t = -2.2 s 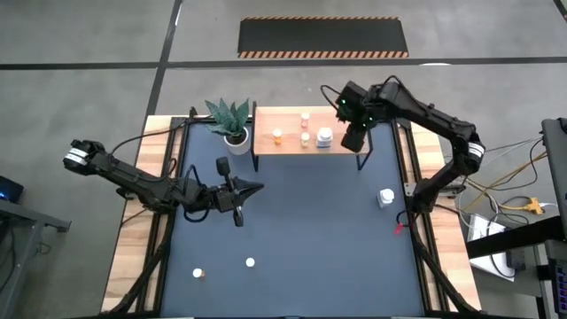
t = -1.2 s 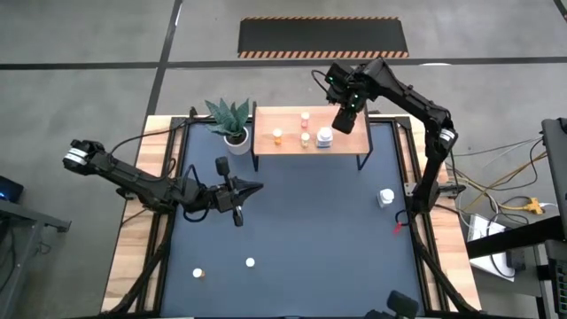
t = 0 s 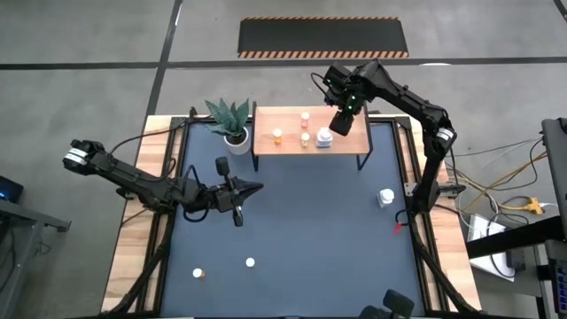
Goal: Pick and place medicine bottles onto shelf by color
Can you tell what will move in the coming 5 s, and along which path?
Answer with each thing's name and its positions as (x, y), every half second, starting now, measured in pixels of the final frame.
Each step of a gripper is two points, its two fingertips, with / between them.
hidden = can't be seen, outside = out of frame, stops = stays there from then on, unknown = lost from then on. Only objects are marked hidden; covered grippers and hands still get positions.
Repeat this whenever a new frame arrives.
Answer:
small blue-label bottle: (237, 214) (237, 214) (237, 214) (237, 214) hidden hidden hidden (237, 213) (240, 213) (254, 204) (272, 159)
robot's left gripper: (263, 185)/(263, 185) (263, 185)/(263, 185) (263, 185)/(263, 185) (268, 190)/(268, 190) (281, 220)/(281, 220) (261, 227)/(261, 228) (237, 204)/(242, 215) (236, 202)/(241, 213) (237, 207)/(239, 213) (257, 209)/(258, 215) (274, 151)/(275, 158)
robot's right gripper: (342, 121)/(345, 115) (341, 116)/(345, 108) (333, 131)/(337, 123) (326, 190)/(326, 181) (325, 219)/(323, 210) (317, 233)/(312, 219) (314, 235)/(310, 221) (314, 235)/(310, 222) (314, 235)/(310, 222) (309, 232)/(306, 219) (307, 226)/(304, 212)

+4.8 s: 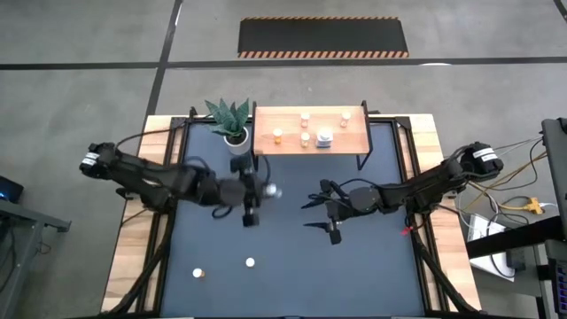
small blue-label bottle: (273, 191) (271, 112) (271, 114) (272, 117) (272, 119) (273, 120) (275, 121) stops
robot's left gripper: (273, 184)/(274, 191) (269, 106)/(272, 112) (268, 100)/(270, 105) (272, 111)/(275, 116) (271, 115)/(274, 121) (272, 115)/(275, 121) (273, 119)/(276, 125) (270, 118)/(272, 124) (270, 126)/(271, 129) (275, 130)/(275, 131) (275, 132)/(275, 133)

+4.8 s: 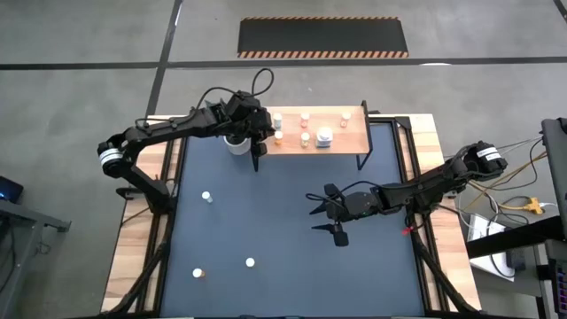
robot's left gripper: (275, 131)/(275, 133) (274, 133)/(274, 135) (272, 131)/(272, 132) (285, 134)/(285, 136) (291, 166)/(291, 168) (281, 128)/(282, 130) (284, 135)/(284, 137) (281, 136)/(281, 137) (282, 135)/(282, 137) (281, 129)/(281, 131) (280, 129)/(280, 131)
robot's right gripper: (312, 227)/(310, 215) (312, 227)/(310, 215) (312, 228)/(310, 215) (313, 228)/(311, 216) (322, 229)/(320, 217) (335, 206)/(333, 193) (334, 182)/(334, 177) (331, 177)/(331, 177) stops

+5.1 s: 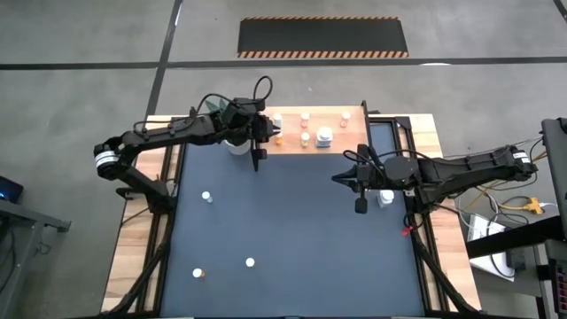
robot's left gripper: (279, 129)/(279, 131) (278, 130)/(278, 131) (282, 129)/(282, 131) (290, 146)/(290, 148) (290, 147)/(290, 149) (280, 149)/(280, 151) (266, 148)/(266, 150) stops
robot's right gripper: (331, 179)/(331, 179) (331, 179)/(331, 179) (332, 174)/(332, 174) (333, 153)/(333, 153) (326, 144)/(326, 144) (322, 132)/(322, 132) (321, 133)/(321, 133) (321, 128)/(321, 128) (325, 130)/(325, 130) stops

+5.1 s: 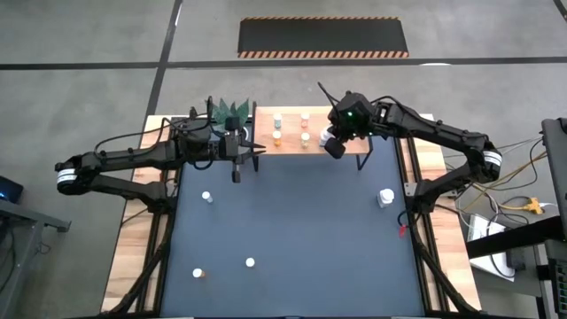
robot's left gripper: (265, 147)/(265, 149) (265, 148)/(265, 149) (265, 149)/(265, 150) (265, 148)/(265, 150) (265, 149)/(265, 151) (266, 152)/(266, 154) (268, 160)/(268, 162) (250, 190)/(250, 191) (210, 190)/(213, 192) (206, 191)/(215, 198) (205, 193)/(213, 200)
robot's right gripper: (328, 130)/(328, 130) (328, 138)/(328, 138) (333, 146)/(333, 146) (335, 142)/(335, 142) (333, 157)/(333, 157) (370, 192)/(370, 192) (385, 193)/(388, 191) (351, 185)/(354, 180) (338, 185)/(340, 178) (341, 187)/(342, 181) (342, 188)/(343, 182)

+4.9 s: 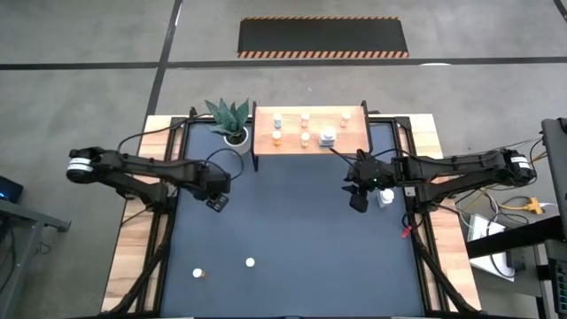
small teal-label bottle: hidden hidden (249, 195) (265, 194) (280, 194) (296, 193) (296, 193) (298, 192) (311, 192) (318, 187) (315, 187)
robot's left gripper: (205, 192)/(214, 199) (211, 195)/(214, 198) (248, 192)/(249, 198) (283, 193)/(282, 199) (291, 192)/(290, 198) (296, 190)/(295, 197) (296, 190)/(295, 196) (296, 188)/(294, 199) (291, 184)/(289, 195) (293, 177)/(293, 189) (309, 181)/(310, 193)
robot's right gripper: (342, 188)/(343, 182) (342, 189)/(343, 183) (324, 196)/(324, 189) (304, 197)/(304, 190) (299, 200)/(299, 188) (299, 200)/(299, 187) (299, 197)/(299, 190) (300, 197)/(300, 191) (317, 198)/(317, 192) (319, 190)/(319, 184) (311, 191)/(312, 185)

